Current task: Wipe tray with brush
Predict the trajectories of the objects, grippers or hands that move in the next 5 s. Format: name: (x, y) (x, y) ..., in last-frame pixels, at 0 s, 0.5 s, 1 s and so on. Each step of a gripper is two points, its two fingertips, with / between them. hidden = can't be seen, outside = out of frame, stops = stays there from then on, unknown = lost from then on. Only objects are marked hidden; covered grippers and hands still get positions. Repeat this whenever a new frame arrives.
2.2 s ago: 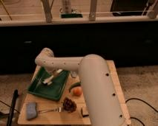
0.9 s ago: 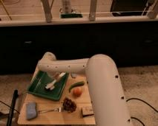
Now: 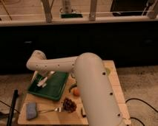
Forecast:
white dish brush: (46, 79) (51, 82) (55, 81) (51, 81) (48, 82) (53, 81) (54, 79) (50, 79) (52, 79) (54, 79) (51, 81)
robot's right gripper: (49, 78)/(48, 78) (52, 83)/(51, 83) (60, 81)/(60, 80) (54, 79)/(53, 78) (49, 82)/(49, 82) (58, 81)/(58, 80) (57, 77)/(56, 76) (52, 79)/(51, 79) (57, 82)/(57, 82) (58, 78)/(58, 77) (53, 79)/(53, 78)

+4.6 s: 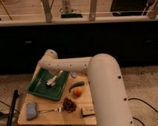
white dish brush: (54, 79) (50, 81) (51, 83) stops
robot's right gripper: (58, 77)/(57, 77) (53, 79)/(52, 79) (54, 81)/(53, 81) stops

